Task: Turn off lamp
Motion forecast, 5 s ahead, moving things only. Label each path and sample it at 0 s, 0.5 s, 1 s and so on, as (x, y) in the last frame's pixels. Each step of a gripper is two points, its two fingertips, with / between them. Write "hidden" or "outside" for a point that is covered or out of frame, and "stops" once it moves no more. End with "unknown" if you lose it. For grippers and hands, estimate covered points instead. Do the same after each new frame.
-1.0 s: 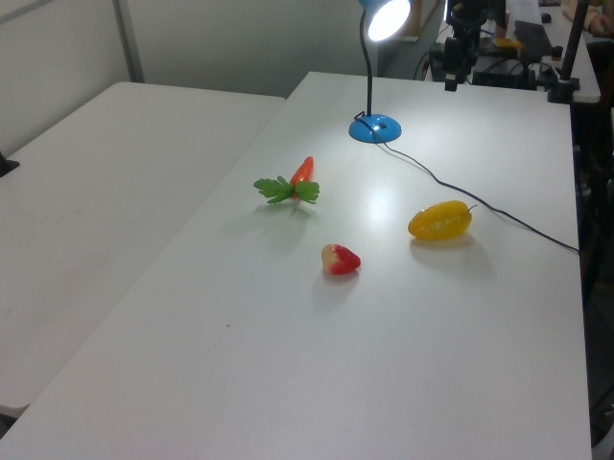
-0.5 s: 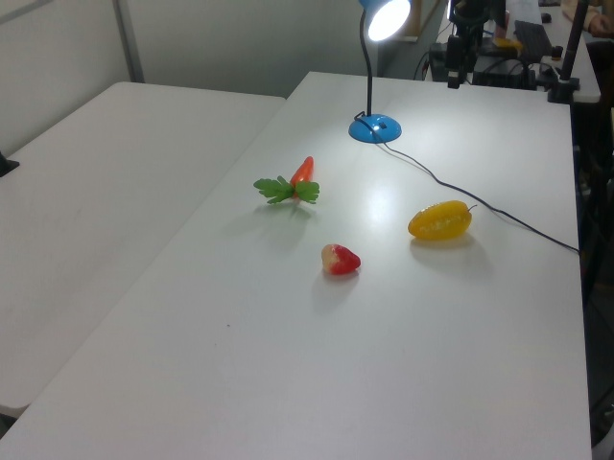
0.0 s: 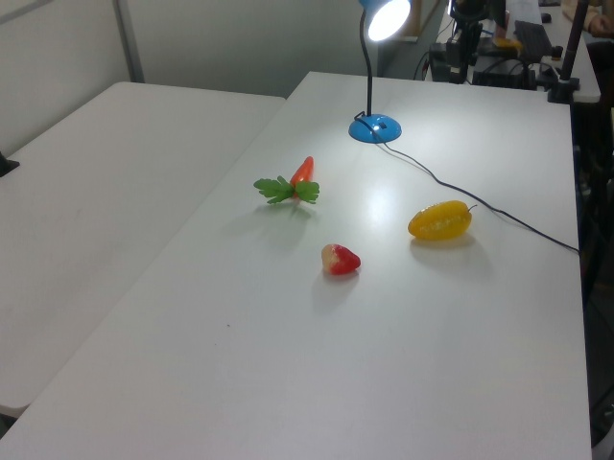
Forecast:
gripper: (460, 78)/(455, 83) (439, 74)/(438, 75) (425, 86)/(425, 86) (410, 95)/(410, 95) (396, 102)/(396, 102) (390, 109)/(390, 109) (385, 114)/(385, 114) (384, 121)/(384, 121) stops

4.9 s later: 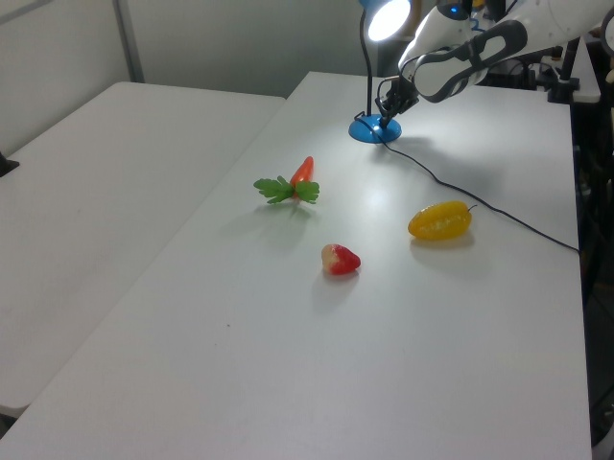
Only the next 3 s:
gripper: (383, 124)/(383, 124) (384, 125)/(383, 125) (390, 129)/(390, 129) (405, 119)/(404, 119) (419, 110)/(419, 110) (440, 106)/(433, 112) (457, 88)/(442, 103)

